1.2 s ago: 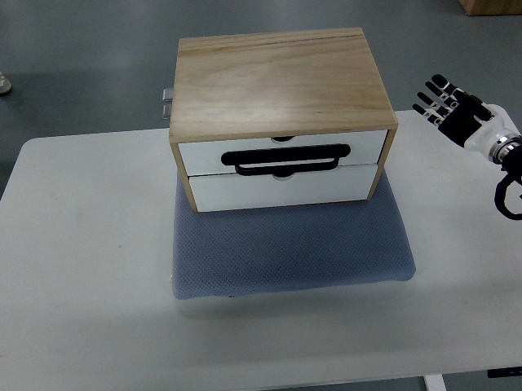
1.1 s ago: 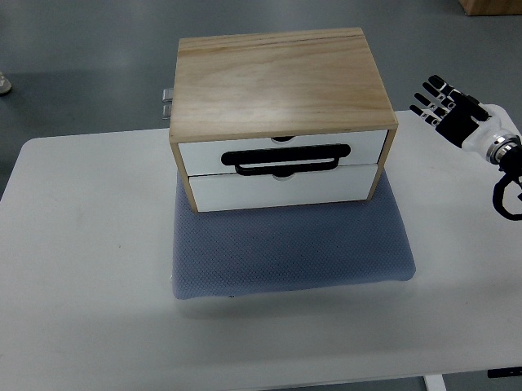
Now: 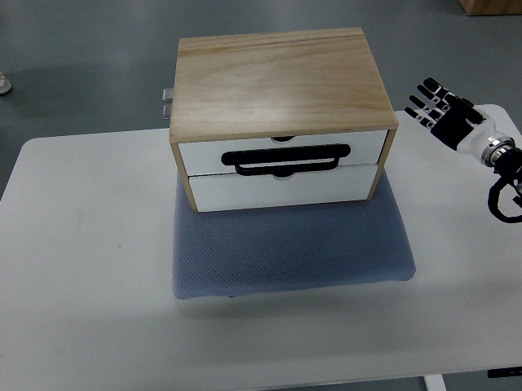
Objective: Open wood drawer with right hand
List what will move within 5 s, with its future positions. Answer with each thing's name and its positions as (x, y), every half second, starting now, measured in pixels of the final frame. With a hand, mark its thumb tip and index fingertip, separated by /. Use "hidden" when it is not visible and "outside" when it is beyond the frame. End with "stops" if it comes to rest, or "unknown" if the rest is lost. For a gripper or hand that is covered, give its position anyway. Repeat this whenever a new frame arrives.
white-front wooden drawer with black handle: (282, 153) (282, 153) (282, 153) (282, 153) (282, 153) (282, 153) (282, 153) (282, 153) (282, 153) (283, 158) (284, 171)
black and white robot hand: (450, 98)/(425, 80) (471, 95)/(446, 71) (499, 95)/(472, 65) (490, 109)/(476, 54) (423, 135)/(382, 61) (380, 160)/(331, 88) (347, 184)/(296, 118) (321, 204)/(268, 144) (321, 209)/(272, 151) (323, 221)/(271, 162) (330, 249)/(272, 188)

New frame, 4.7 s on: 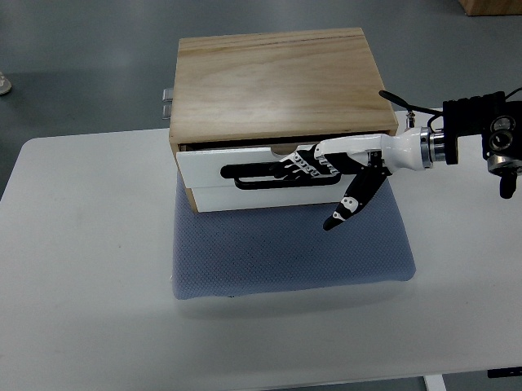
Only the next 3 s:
white-front wooden drawer with black handle: (283, 162) (285, 177) (290, 184) stops
black and white robot hand: (324, 228)/(270, 169) (334, 263)/(273, 200) (352, 277)/(283, 213) (370, 236)/(298, 163) (424, 60)/(389, 2) (464, 65)/(444, 30) (445, 100)/(418, 83)

